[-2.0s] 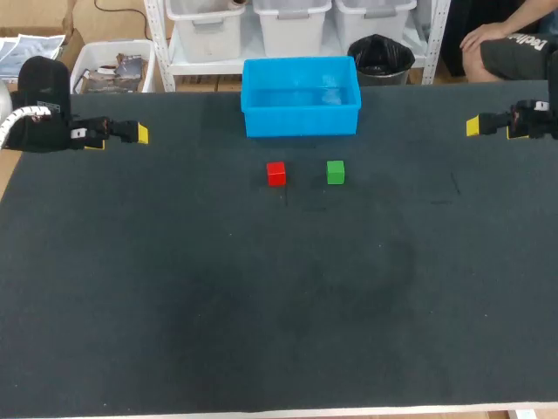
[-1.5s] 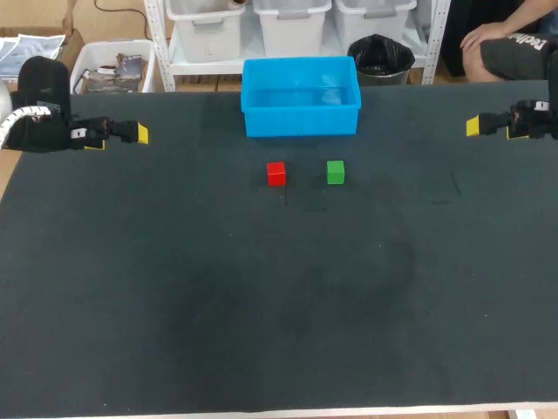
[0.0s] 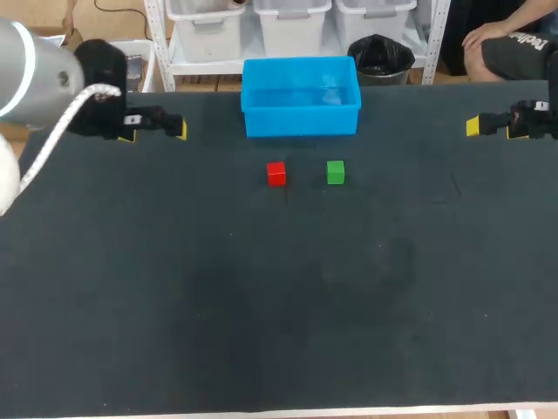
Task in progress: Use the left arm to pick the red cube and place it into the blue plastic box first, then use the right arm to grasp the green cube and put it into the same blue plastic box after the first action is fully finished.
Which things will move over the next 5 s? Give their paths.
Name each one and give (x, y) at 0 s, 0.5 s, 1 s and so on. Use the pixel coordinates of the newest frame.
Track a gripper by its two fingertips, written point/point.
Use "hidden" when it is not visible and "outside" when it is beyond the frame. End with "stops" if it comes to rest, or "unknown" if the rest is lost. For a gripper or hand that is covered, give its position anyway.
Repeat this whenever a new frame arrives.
robot's left gripper: (131, 137)/(178, 135) (155, 127)/(208, 126) (177, 116)/(232, 117) (192, 116)/(247, 116) (210, 119)/(265, 118) (233, 118)/(286, 115) (241, 115)/(294, 113) (241, 114)/(294, 113) (240, 119)/(293, 117) (242, 130)/(293, 127) (246, 148)/(295, 147)

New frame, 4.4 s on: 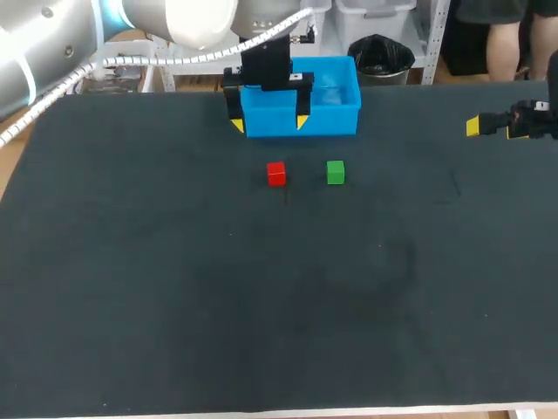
red cube: (276, 174) (276, 174) (276, 174) (276, 174) (276, 174) (276, 174) (276, 166) (274, 138) (272, 112) (274, 87) (276, 71)
robot's left gripper: (241, 127)/(293, 125) (246, 144)/(296, 144) (244, 161)/(292, 161) (245, 174)/(292, 173) (245, 178)/(291, 175) (258, 181)/(283, 179) (265, 172)/(281, 171) (266, 143)/(283, 142) (260, 120)/(278, 117) (264, 92)/(281, 89) (271, 73)/(288, 68)

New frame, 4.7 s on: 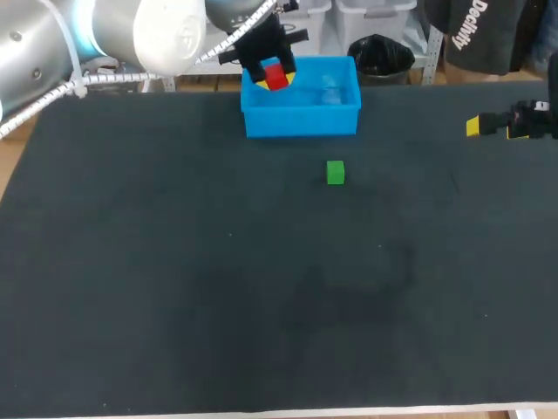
red cube: (276, 77) (276, 68) (275, 58) (275, 49) (285, 78) (304, 100) (310, 102) stops
robot's left gripper: (267, 84)/(284, 80) (273, 64)/(289, 58) (273, 51)/(289, 43) (270, 59)/(284, 50) (272, 68)/(284, 59) (265, 77)/(297, 54) (264, 81)/(302, 59) (260, 94)/(301, 78) (248, 101)/(291, 94) (235, 117)/(276, 126) (228, 128)/(260, 145)

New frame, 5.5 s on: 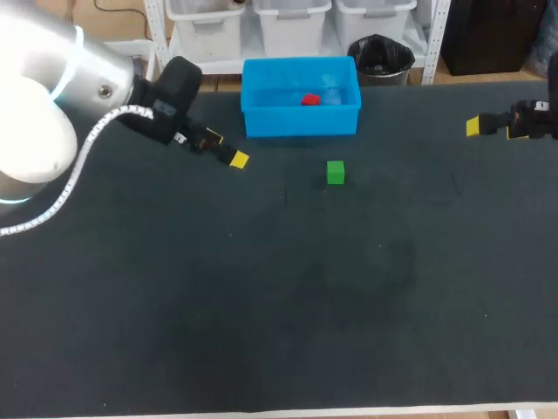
robot's right gripper: (469, 130)/(507, 133) (469, 130)/(507, 133) (469, 130)/(507, 133) (460, 133)/(499, 136) (430, 123)/(471, 124) (402, 116)/(445, 116) (362, 117)/(407, 114) (342, 120)/(390, 116) (331, 131)/(381, 128) (324, 131)/(374, 128) (324, 131)/(374, 128)

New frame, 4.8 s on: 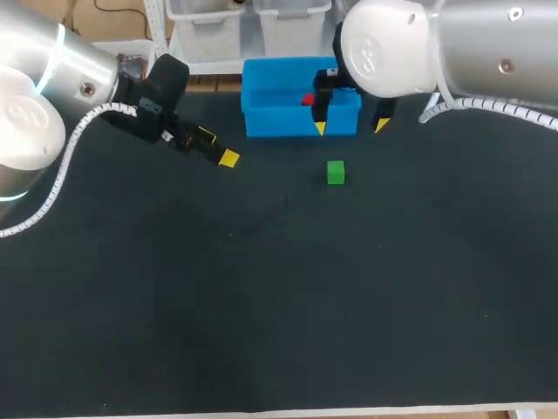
green cube: (336, 172) (336, 172) (336, 172) (336, 172) (336, 172) (336, 172) (336, 172) (337, 172) (341, 163) (346, 149) (349, 138)
robot's right gripper: (324, 131)/(374, 128) (324, 131)/(374, 128) (327, 132)/(376, 128) (322, 142)/(372, 136) (317, 153)/(366, 148) (317, 161)/(364, 155) (310, 171)/(357, 167) (320, 179)/(359, 175) (335, 175)/(351, 173) (339, 156)/(355, 153) (341, 146)/(358, 143)

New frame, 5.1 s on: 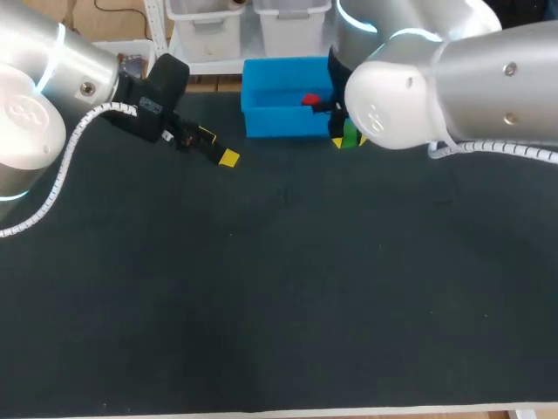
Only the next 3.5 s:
green cube: (350, 136) (345, 117) (348, 90) (338, 78) (328, 67) (317, 55) (327, 76) (337, 96)
robot's right gripper: (342, 144)/(358, 141) (337, 125)/(353, 122) (341, 95)/(356, 93) (337, 69)/(351, 65) (324, 63)/(337, 60) (317, 64)/(329, 61) (318, 71)/(330, 68) (313, 67)/(340, 61)

